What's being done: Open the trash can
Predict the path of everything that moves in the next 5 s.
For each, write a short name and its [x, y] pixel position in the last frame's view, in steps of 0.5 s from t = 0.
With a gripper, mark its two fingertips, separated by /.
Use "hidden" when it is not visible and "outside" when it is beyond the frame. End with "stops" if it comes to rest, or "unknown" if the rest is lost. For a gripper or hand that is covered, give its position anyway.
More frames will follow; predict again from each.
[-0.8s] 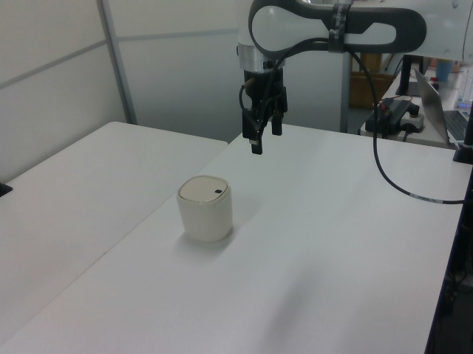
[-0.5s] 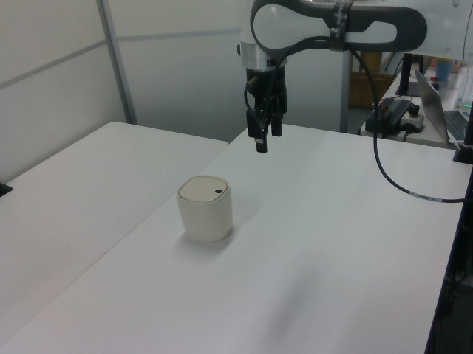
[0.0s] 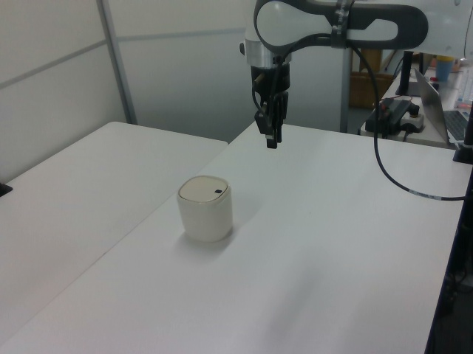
cream trash can lid: [202, 189] [202, 189] [202, 189] [202, 189] [202, 189] [202, 189] [201, 187] [191, 176] [186, 170] stops
gripper: [277, 141]/[272, 148] [271, 147]/[271, 147] [250, 158]/[250, 159] [230, 173]/[230, 173] [221, 181]/[221, 182] [218, 189]/[218, 189] [216, 188]/[216, 189] [223, 161]/[222, 162] [242, 146]/[242, 147] [262, 144]/[259, 147] [271, 138]/[258, 151]

